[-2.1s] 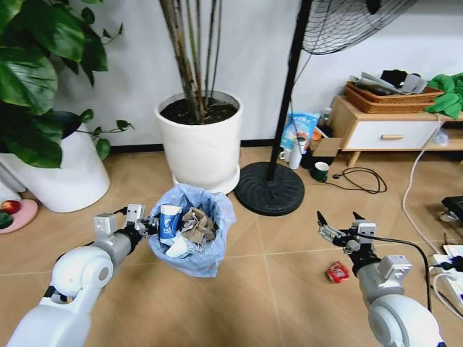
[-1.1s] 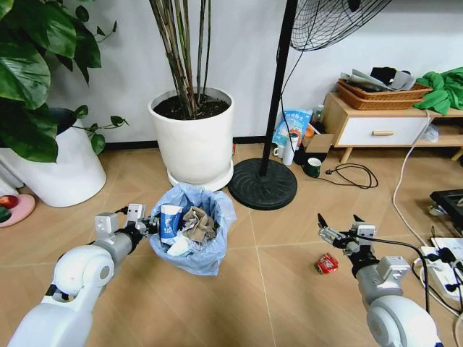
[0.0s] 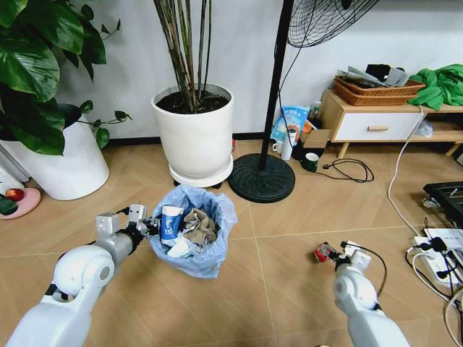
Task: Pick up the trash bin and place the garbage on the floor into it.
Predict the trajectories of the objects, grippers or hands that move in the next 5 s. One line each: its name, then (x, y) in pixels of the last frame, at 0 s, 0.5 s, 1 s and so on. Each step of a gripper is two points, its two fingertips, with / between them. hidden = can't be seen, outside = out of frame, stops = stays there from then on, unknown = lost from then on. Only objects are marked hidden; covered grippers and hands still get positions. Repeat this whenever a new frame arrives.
crushed red cola can: (323, 252) (323, 252) (323, 252) (323, 252) (323, 253) (326, 240) (319, 205) (279, 163) (216, 168) (198, 197) (201, 197)
robot's right gripper: (349, 253)/(326, 242) (338, 256)/(317, 243) (333, 258)/(313, 245) (330, 257)/(318, 249) (326, 254)/(325, 254) (328, 246)/(328, 246) (312, 192)/(312, 192) (264, 164)/(264, 164) (206, 173)/(206, 174) (191, 202)/(190, 203) (200, 196)/(187, 204)

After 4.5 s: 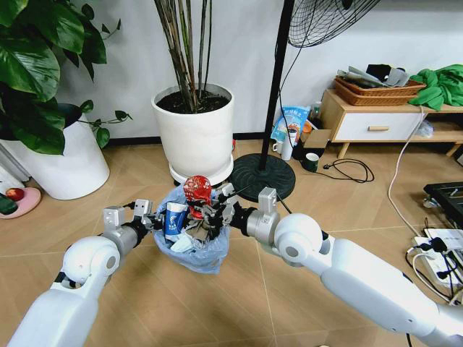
crushed red cola can: (198, 197) (201, 197) (205, 197) (200, 194) (197, 193) (195, 194) (191, 194) (186, 194) (184, 195) (186, 207) (186, 214)
robot's right gripper: (191, 202)/(190, 203) (200, 196)/(187, 204) (203, 192)/(181, 207) (191, 190)/(172, 209) (194, 186)/(181, 215) (196, 184)/(181, 211) (190, 189)/(182, 202) (187, 196)/(187, 196) (188, 194)/(186, 198) (198, 178)/(187, 195) (244, 160)/(222, 176)

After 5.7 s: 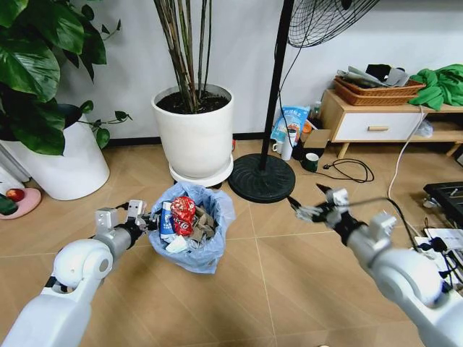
white plastic lid: (323, 346) (323, 346) (323, 346) (323, 346) (323, 346) (321, 343) (319, 341) (317, 338) (317, 334) (318, 329) (320, 305)
robot's right gripper: (317, 188)/(292, 199) (340, 239)/(316, 253) (351, 289)/(329, 306) (351, 333)/outside (353, 342)/outside (340, 333)/outside (334, 331)/(321, 346) (325, 330)/(321, 334) (322, 329)/(322, 330) (323, 322)/(323, 322) (324, 301)/(324, 302)

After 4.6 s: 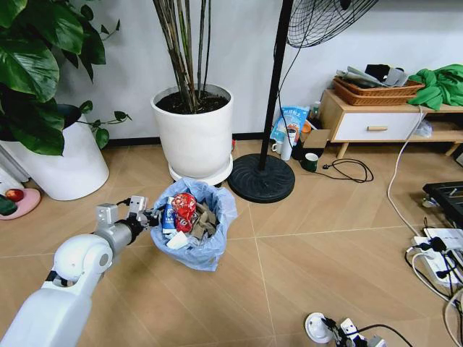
trash bin with blue liner: (193, 224) (194, 225) (193, 228) (194, 229) (197, 227) (201, 222) (202, 217) (201, 215) (198, 219) (197, 222) (200, 224)
crushed red cola can: (184, 212) (184, 213) (183, 216) (185, 217) (188, 215) (191, 209) (191, 205) (191, 203) (189, 206) (188, 209) (191, 212)
white plastic lid: (318, 327) (320, 299) (314, 245) (284, 197) (242, 174) (203, 186) (208, 198) (212, 206) (214, 210) (217, 214) (218, 219)
robot's left gripper: (166, 208)/(166, 208) (166, 209)/(166, 209) (165, 211)/(165, 211) (166, 213)/(166, 213) (171, 213)/(171, 213) (175, 202)/(175, 202) (177, 199)/(177, 199) (176, 199)/(176, 199) (171, 203)/(171, 203) (170, 205)/(170, 205) (173, 207)/(173, 207)
robot's right gripper: (323, 319)/(323, 319) (326, 290)/(326, 290) (322, 236)/(322, 236) (288, 177)/(288, 177) (239, 157)/(239, 158) (206, 174)/(206, 174) (207, 178)/(204, 182) (215, 172)/(202, 186) (260, 153)/(237, 165) (322, 169)/(295, 172) (350, 204)/(319, 205)

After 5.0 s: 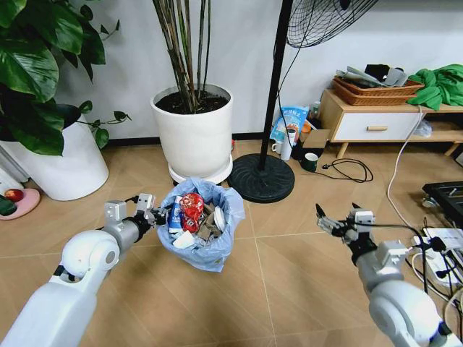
robot's right gripper: (350, 204)/(319, 205) (352, 216)/(320, 215) (346, 217)/(315, 217) (345, 219)/(314, 218) (343, 220)/(311, 220) (341, 221)/(309, 221) stops

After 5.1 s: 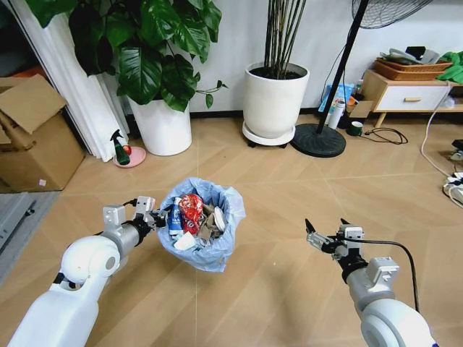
trash bin with blue liner: (201, 224) (202, 225) (202, 225) (202, 226) (197, 231) (186, 241) (174, 252) stops
crushed red cola can: (190, 213) (192, 213) (191, 215) (190, 216) (185, 221) (175, 233) (164, 244) (166, 243) (167, 242) (169, 241) (174, 242)
white plastic lid: (218, 219) (220, 219) (220, 220) (220, 221) (215, 225) (204, 234) (193, 243) (194, 242) stops
robot's left gripper: (172, 208)/(172, 208) (173, 208)/(174, 208) (173, 211)/(173, 211) (173, 211)/(174, 211) (173, 211)/(173, 211) (159, 218)/(159, 218) (145, 244)/(145, 244) (150, 242)/(150, 242) (149, 242)/(149, 242) (148, 243)/(151, 243) (143, 244)/(161, 242)
robot's right gripper: (339, 220)/(308, 221) (339, 221)/(308, 222) (336, 221)/(306, 223) (335, 222)/(305, 223) (335, 221)/(304, 223) (337, 218)/(307, 219) (341, 215)/(310, 216) (344, 213)/(313, 214) stops

